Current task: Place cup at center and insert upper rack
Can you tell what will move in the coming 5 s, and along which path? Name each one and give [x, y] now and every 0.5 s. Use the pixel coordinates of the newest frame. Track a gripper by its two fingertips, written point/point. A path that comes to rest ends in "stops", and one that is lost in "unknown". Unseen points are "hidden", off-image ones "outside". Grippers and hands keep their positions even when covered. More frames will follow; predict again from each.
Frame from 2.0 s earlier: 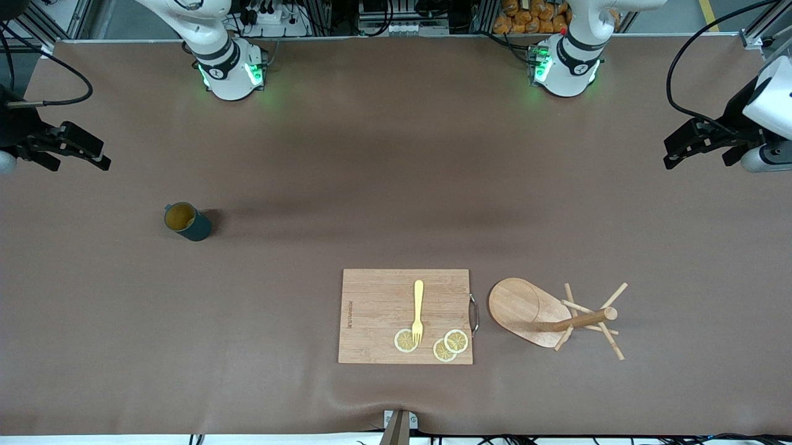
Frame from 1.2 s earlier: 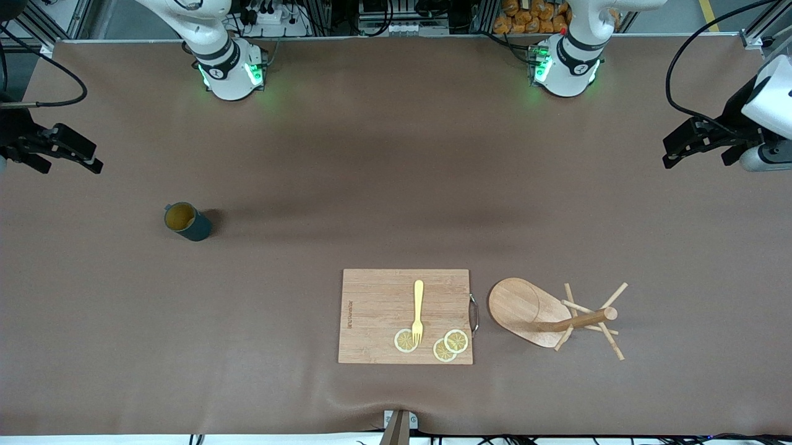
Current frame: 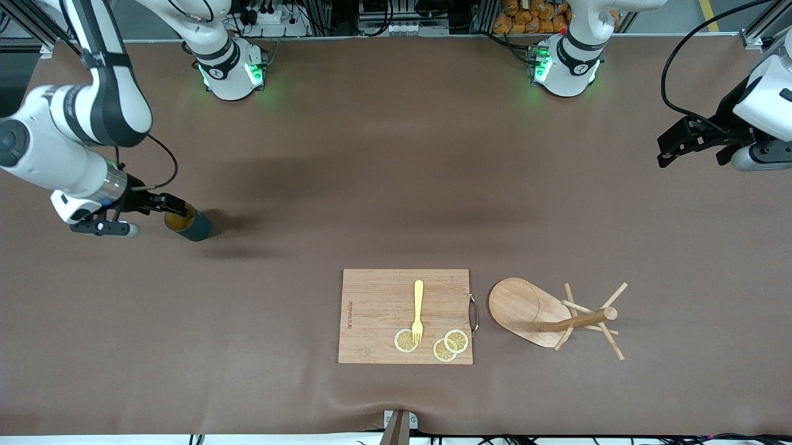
dark teal mug: [188, 221] [188, 221] [188, 221] [188, 223] [206, 218] [254, 201] [305, 176] [338, 160] [366, 154] [381, 157] [387, 148]
robot's right gripper: [142, 208]/[177, 210] [171, 213]/[201, 218] [176, 214]/[205, 221] [186, 220]/[194, 222] [188, 221]/[189, 222] [238, 208]/[240, 209] [309, 173]/[311, 174] [344, 156]/[346, 156] [372, 150]/[374, 150] [386, 154]/[388, 155] [393, 143]/[395, 144]

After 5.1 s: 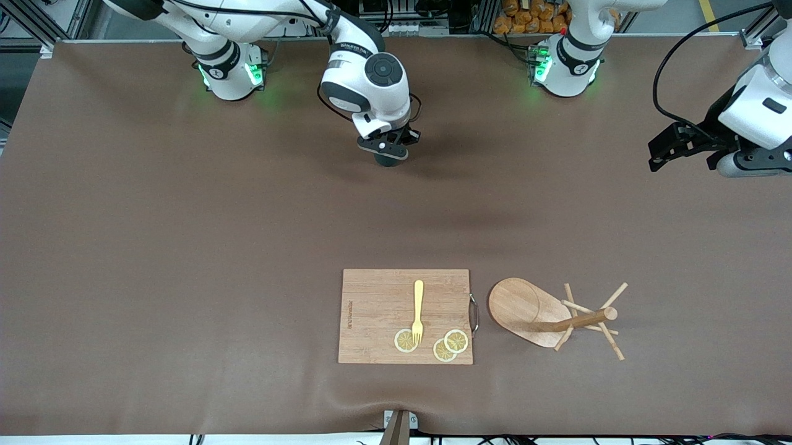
robot's left gripper: [653, 167]/[706, 165] [653, 167]/[706, 165] [636, 164]/[689, 165] [616, 161]/[668, 162] [588, 156]/[638, 154] [531, 139]/[580, 132] [451, 129]/[496, 118] [364, 118]/[401, 101] [333, 130]/[361, 112] [332, 141]/[356, 122] [342, 149]/[362, 128]
robot's right gripper: [393, 143]/[395, 144] [390, 156]/[392, 156] [392, 157]/[393, 158] [385, 156]/[400, 161] [378, 159]/[407, 170] [360, 163]/[391, 175] [305, 171]/[341, 183] [218, 172]/[261, 183] [96, 178]/[145, 184] [34, 169]/[87, 172] [34, 167]/[86, 169]

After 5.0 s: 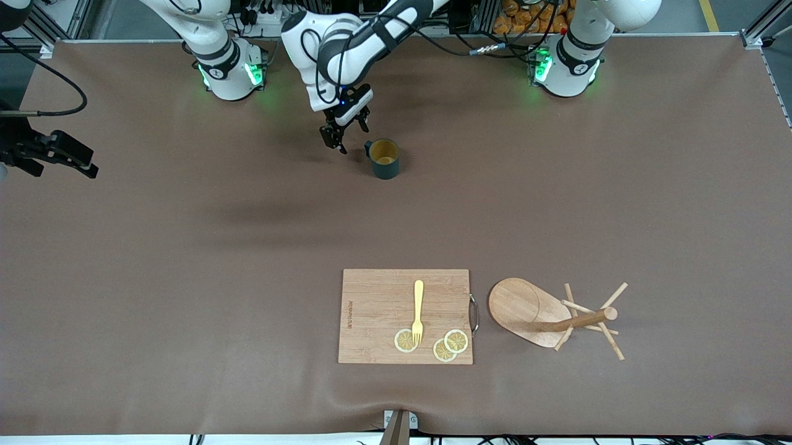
dark teal mug: [384, 158] [384, 158] [384, 158] [384, 158] [384, 158] [384, 158] [384, 158] [383, 161] [375, 158] [381, 166] [426, 197]
robot's left gripper: [341, 148]/[361, 128] [354, 154]/[370, 132] [360, 155]/[374, 135] [361, 154]/[375, 134] [358, 151]/[368, 134] [358, 152]/[368, 135] [364, 151]/[370, 139] [365, 151]/[368, 146] [353, 145]/[356, 139] [356, 145]/[360, 138] [400, 172]/[405, 163]
robot's right gripper: [33, 167]/[86, 169] [39, 169]/[91, 170] [41, 169]/[92, 170] [41, 169]/[92, 170] [41, 169]/[93, 170] [54, 170]/[105, 169] [61, 171]/[113, 168] [74, 172]/[126, 168] [83, 169]/[136, 163] stops

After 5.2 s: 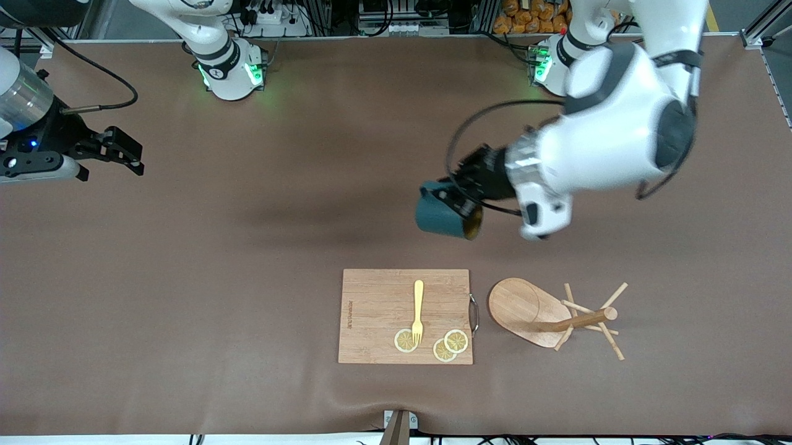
dark teal mug: [448, 211] [483, 244] [517, 276] [541, 297] [552, 293] [560, 296] [559, 299] [562, 302] [565, 305] stops
robot's left gripper: [431, 190]/[435, 181] [494, 235]/[496, 225] [524, 266]/[524, 256] [544, 285]/[543, 274] [558, 280]/[558, 270] [566, 282]/[565, 273] [569, 283]/[568, 274] [577, 286]/[575, 277] [575, 289]/[573, 281] [576, 288]/[574, 280] [582, 287]/[579, 280]

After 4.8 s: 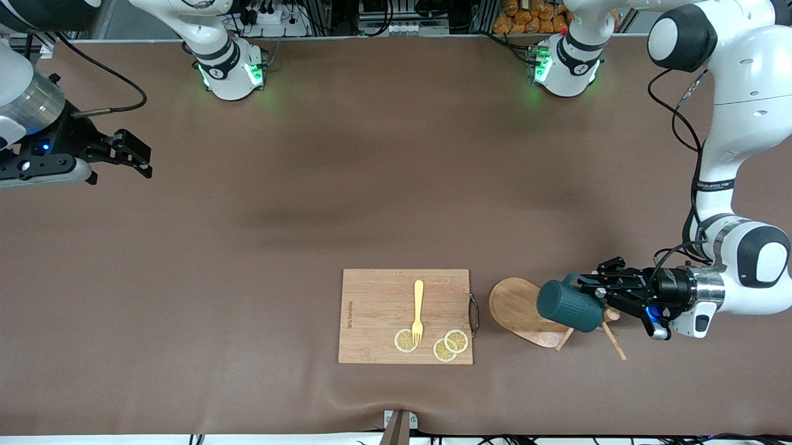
robot's left gripper: [581, 287]/[578, 280] [582, 287]/[579, 280] [583, 293]/[575, 274] [615, 297]/[600, 255] [611, 243]/[610, 208] [574, 196]/[597, 173] [577, 166]/[616, 149] [617, 166]/[669, 161] [663, 156]/[719, 156] [677, 154]/[733, 154] [666, 152]/[720, 153]
robot's right gripper: [90, 175]/[142, 170] [93, 181]/[145, 175] [98, 180]/[149, 174] [95, 180]/[145, 174] [86, 179]/[138, 174] [77, 179]/[128, 176] [77, 180]/[128, 176] [76, 184]/[128, 180] stops

